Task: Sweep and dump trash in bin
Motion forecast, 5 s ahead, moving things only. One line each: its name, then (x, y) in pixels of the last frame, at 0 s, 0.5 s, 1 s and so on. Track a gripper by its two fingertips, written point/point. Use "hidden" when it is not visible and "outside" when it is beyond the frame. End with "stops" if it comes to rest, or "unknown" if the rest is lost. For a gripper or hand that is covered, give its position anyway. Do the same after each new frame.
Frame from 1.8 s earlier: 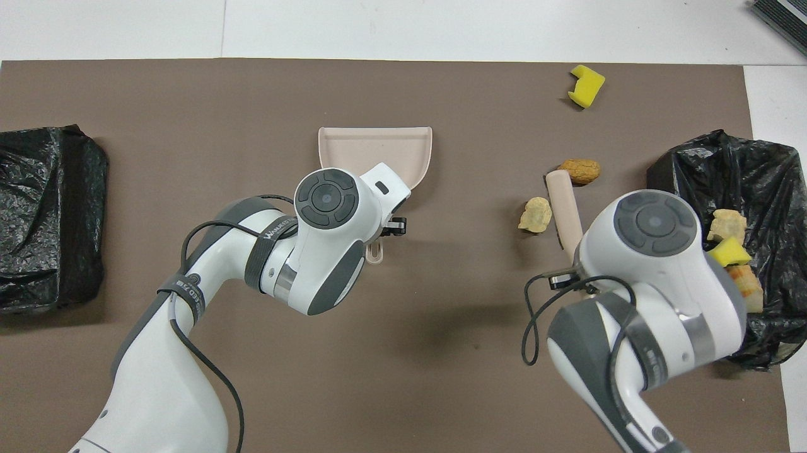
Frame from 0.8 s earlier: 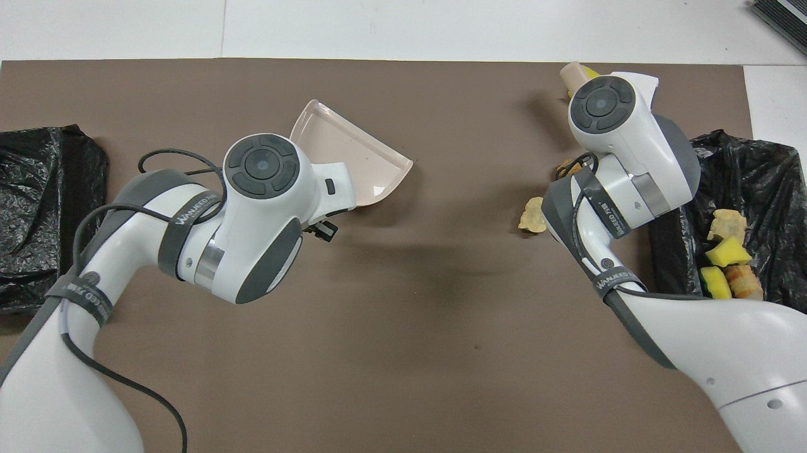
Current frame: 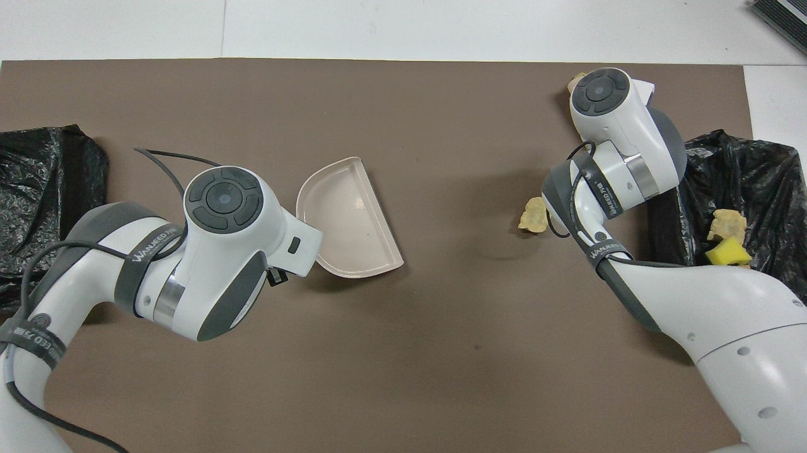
beige dustpan: (338, 226) (369, 240) (369, 240) (375, 251) (374, 253) (373, 254) stops
beige hand brush: (600, 123) (566, 185) (567, 184) (584, 213) (542, 236) (505, 252) (513, 250) (562, 244) (543, 252) (535, 244) (589, 230)
yellow sponge piece: hidden (538, 155) (538, 152) (555, 178) (516, 196) (483, 209) (489, 208) (551, 196) (586, 189) stops
brown oval nugget: hidden hidden (552, 215) (558, 213) (538, 216) (520, 220) (514, 221) (516, 221) (505, 221) (493, 220) (492, 220)
striped bread piece: (535, 215) (528, 223) (527, 224) (527, 224) (497, 235) (473, 243) (460, 244) (440, 247) stops
robot's left gripper: (280, 258)/(274, 243) (306, 264)/(302, 249) (307, 275)/(301, 260) (313, 281)/(308, 266) (312, 283)/(306, 268) (310, 284)/(304, 269) (308, 284)/(302, 269) stops
robot's right gripper: (626, 164)/(613, 170) (587, 210)/(574, 214) (611, 212)/(597, 216) (606, 242)/(594, 245) (564, 270)/(552, 273) (499, 290)/(487, 292) (562, 280)/(549, 281) (596, 283)/(583, 283) (533, 289)/(521, 289) (573, 269)/(560, 270) (650, 260)/(636, 261)

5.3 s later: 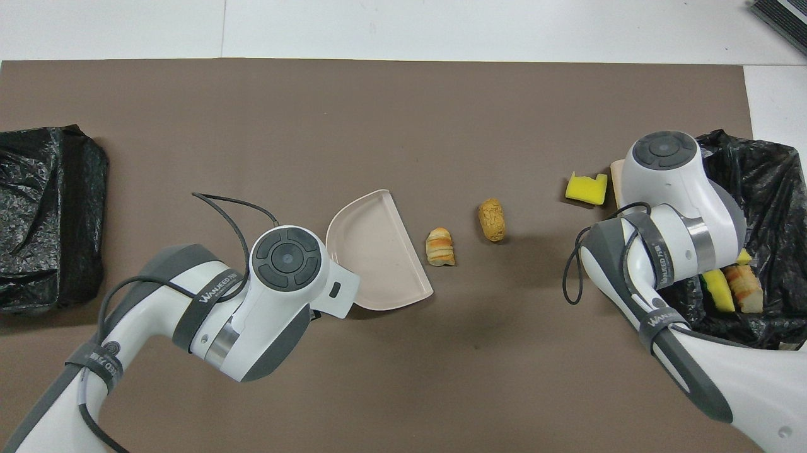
beige dustpan: (368, 258) (367, 258) (367, 258) (367, 258) (363, 256) (345, 247) (284, 220) (163, 213) (26, 216) (1, 216) hidden
beige hand brush: (629, 223) (585, 220) (517, 236) (467, 248) (419, 265) (459, 253) (440, 293) (394, 349) (388, 370) stops
yellow sponge piece: (585, 189) (554, 192) (486, 202) (428, 205) (358, 227) (351, 215) (298, 187) (185, 179) (38, 188) (3, 190) (6, 200)
brown oval nugget: (492, 220) (492, 220) (471, 227) (430, 231) (360, 267) (337, 259) (276, 234) (158, 229) (24, 234) hidden hidden
striped bread piece: (440, 247) (440, 247) (440, 247) (415, 253) (376, 287) (355, 280) (293, 257) (181, 253) (40, 259) (7, 259) (12, 267)
robot's left gripper: (305, 289)/(300, 274) (304, 289)/(298, 274) (304, 289)/(298, 274) (303, 289)/(298, 274) (303, 285)/(297, 271) (280, 267)/(277, 252) (202, 231)/(201, 214) (66, 234)/(64, 215) outside outside outside
robot's right gripper: (646, 256)/(632, 258) (603, 254)/(589, 255) (528, 270)/(516, 271) (455, 293)/(443, 296) (437, 299)/(426, 304) (490, 286)/(479, 289) (456, 343)/(442, 345) (403, 398)/(389, 399) (400, 409)/(384, 410) (428, 362)/(377, 361) (512, 276)/(459, 277)

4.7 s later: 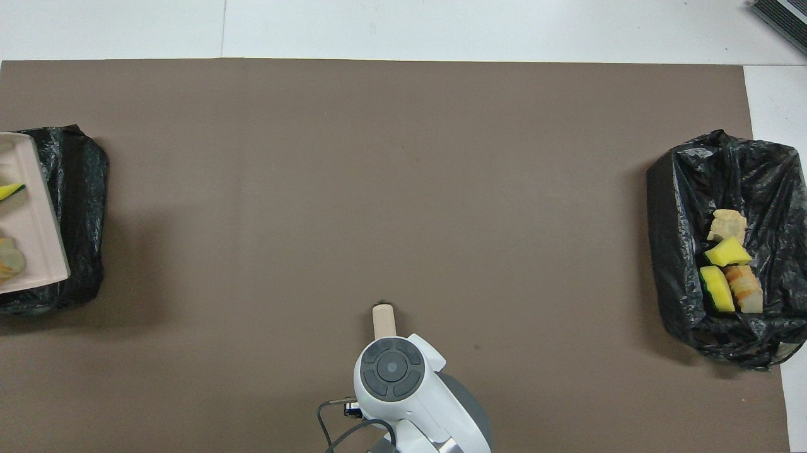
beige dustpan: (0, 216) hidden hidden hidden (79, 216) (218, 208) (318, 184) (344, 160) (359, 157) (369, 166) (368, 173)
yellow sponge piece: (1, 190) (10, 209) (13, 221) (3, 213) (3, 213) hidden (3, 213) stops
striped bread piece: (4, 259) (20, 274) (33, 286) (33, 286) (33, 286) (33, 286) hidden (33, 286) stops
robot's left gripper: outside outside outside outside outside (157, 210)/(158, 193) (281, 214)/(272, 201) (336, 217)/(321, 212) (359, 222)/(343, 220) (373, 227)/(357, 226) (385, 244)/(367, 242)
robot's right gripper: (464, 315)/(412, 314) (565, 241)/(511, 244) (689, 188)/(629, 184) (785, 207)/(718, 200) (784, 210)/(714, 201) (774, 208)/(704, 204) stops

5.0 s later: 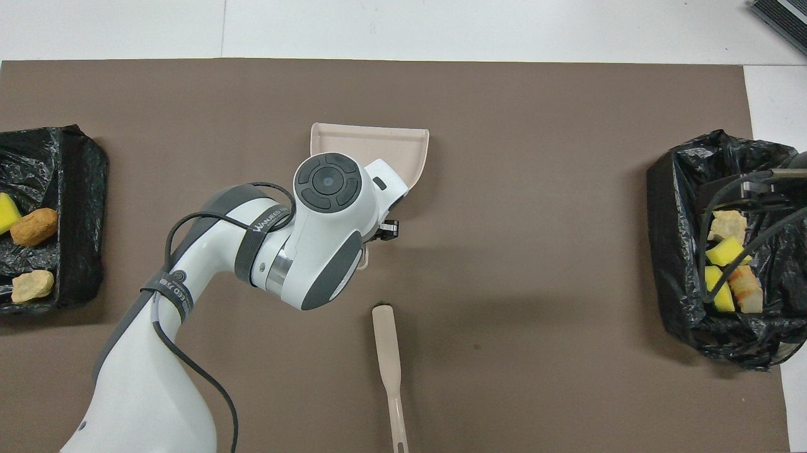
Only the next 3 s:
beige dustpan: (368, 174) (381, 189) stops
robot's left gripper: (388, 245)/(368, 244) (372, 221)/(324, 222) (274, 216)/(226, 222) (191, 251)/(140, 252) (117, 230)/(57, 225) (30, 203)/outside (34, 210)/outside

